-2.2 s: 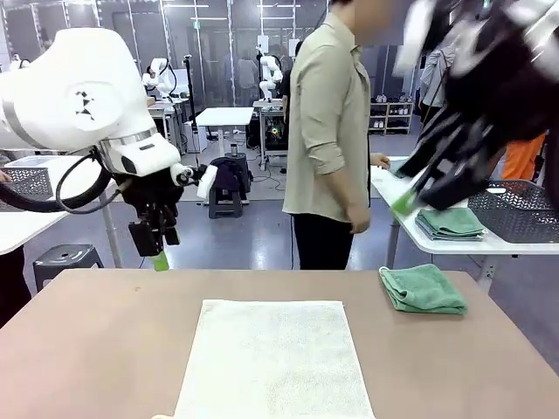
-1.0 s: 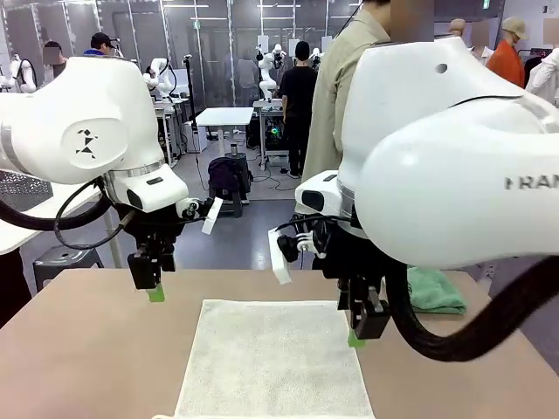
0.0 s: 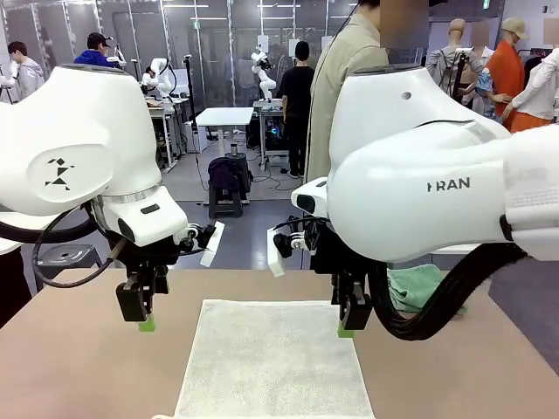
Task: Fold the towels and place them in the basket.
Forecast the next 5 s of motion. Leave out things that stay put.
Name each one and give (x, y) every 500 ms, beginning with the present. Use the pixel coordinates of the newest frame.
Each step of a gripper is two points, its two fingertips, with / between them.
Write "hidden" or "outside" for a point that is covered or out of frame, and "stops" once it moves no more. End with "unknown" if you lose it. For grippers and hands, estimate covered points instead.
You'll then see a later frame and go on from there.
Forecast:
robot's left gripper: (149, 327)/(164, 292) (148, 326)/(164, 292) (148, 326)/(164, 290) (143, 346)/(163, 304) (155, 380)/(173, 332) outside/(185, 370) outside/(188, 382) outside/(191, 386) outside/(193, 381) outside/(191, 384) outside/(187, 388)
robot's right gripper: (339, 305)/(345, 336) (338, 305)/(344, 336) (338, 303)/(345, 337) (341, 308)/(350, 352) (349, 340)/(355, 384) (348, 362)/(352, 407) (348, 385)/outside (350, 386)/outside (354, 385)/outside (358, 392)/outside (357, 400)/outside

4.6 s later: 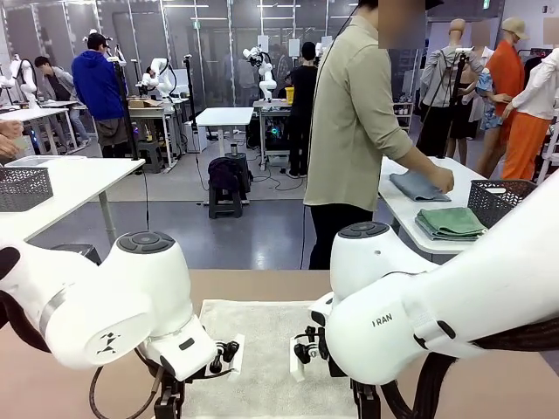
robot's left gripper: outside/(190, 385) outside/(187, 389) outside/(190, 391) outside/(189, 391) outside/(191, 391) (186, 411)/(189, 401) (188, 402)/(189, 400) (187, 403)/(187, 403) (182, 417)/(183, 414) outside/(184, 411) outside/(184, 410)
robot's right gripper: (358, 393)/outside (358, 402)/outside (357, 405)/outside (356, 406)/outside (356, 412)/outside outside stops

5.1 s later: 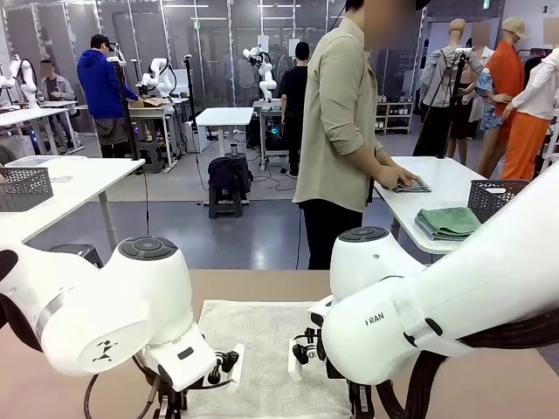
white towel: (273, 363) (273, 363) (273, 363) (273, 362) (273, 357) (272, 342) (272, 338) (272, 334) stops
robot's left gripper: outside/(184, 410) outside/(183, 416) outside/(182, 416) (184, 414)/(185, 409) (183, 410)/(184, 406) (178, 380)/(179, 376) (184, 347)/(185, 343) (189, 319)/(189, 316) (195, 310)/(196, 307) (196, 310)/(196, 307) (201, 301)/(202, 298)
robot's right gripper: outside outside outside outside (358, 411)/(358, 417) (358, 371)/(359, 377) (346, 348)/(346, 353) (343, 319)/(344, 323) (334, 307)/(334, 311) (334, 307)/(334, 311) (332, 301)/(332, 305)

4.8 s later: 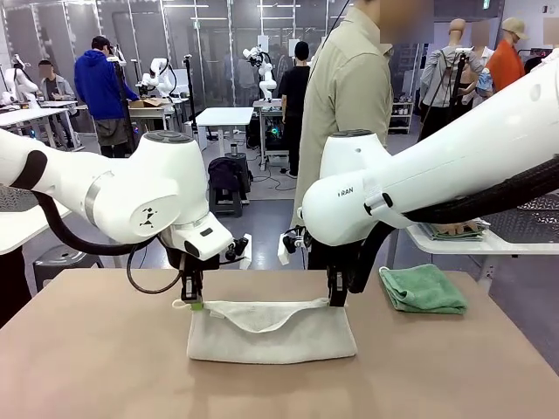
robot's left gripper: (198, 307)/(199, 305) (206, 294)/(206, 291) (206, 294)/(206, 291) (206, 294)/(206, 292) (208, 296)/(209, 294) (206, 300)/(206, 291) (207, 293)/(207, 273) (191, 285)/(194, 260) (150, 279)/(158, 256) (146, 293)/(155, 270) (137, 293)/(147, 271)
robot's right gripper: (333, 305)/(334, 309) (326, 297)/(325, 300) (328, 297)/(328, 300) (329, 300)/(329, 303) (327, 301)/(326, 304) (331, 297)/(329, 305) (329, 281)/(324, 300) (352, 275)/(344, 293) (373, 277)/(348, 280) (370, 308)/(338, 303) (372, 307)/(340, 302)

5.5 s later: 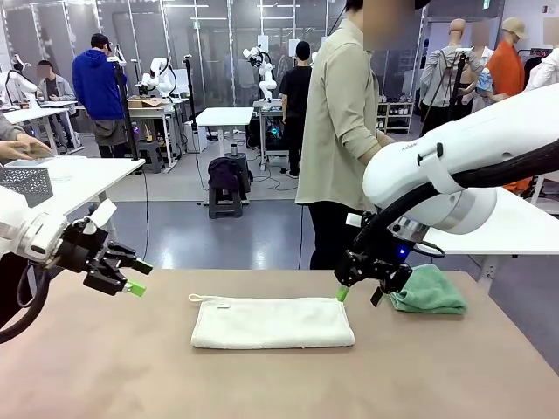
robot's right gripper: (373, 305)/(340, 299) (361, 309)/(328, 301) (357, 319)/(323, 311) (354, 319)/(322, 312) (351, 323)/(321, 316) (345, 323)/(330, 320) (338, 321)/(337, 321) (338, 321)/(337, 321) (348, 310)/(346, 310) (342, 289)/(341, 289) (299, 269)/(297, 269)

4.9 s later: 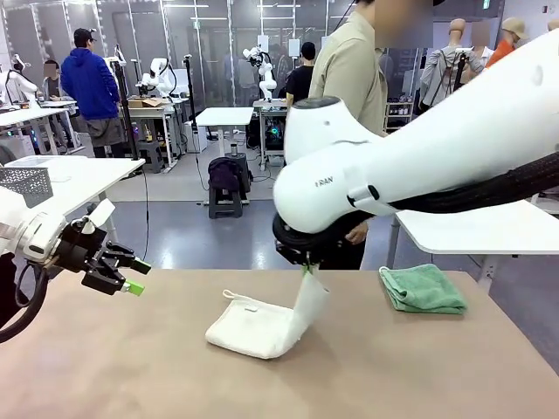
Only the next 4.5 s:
white towel: (270, 322) (262, 323) (255, 324) (256, 326) (255, 330) stops
robot's right gripper: (307, 273)/(305, 273) (265, 276)/(264, 276) (236, 298)/(235, 298) (235, 301)/(234, 300) (233, 310)/(225, 307) (237, 298)/(221, 292) (290, 300)/(269, 298) (342, 299)/(321, 300) stops

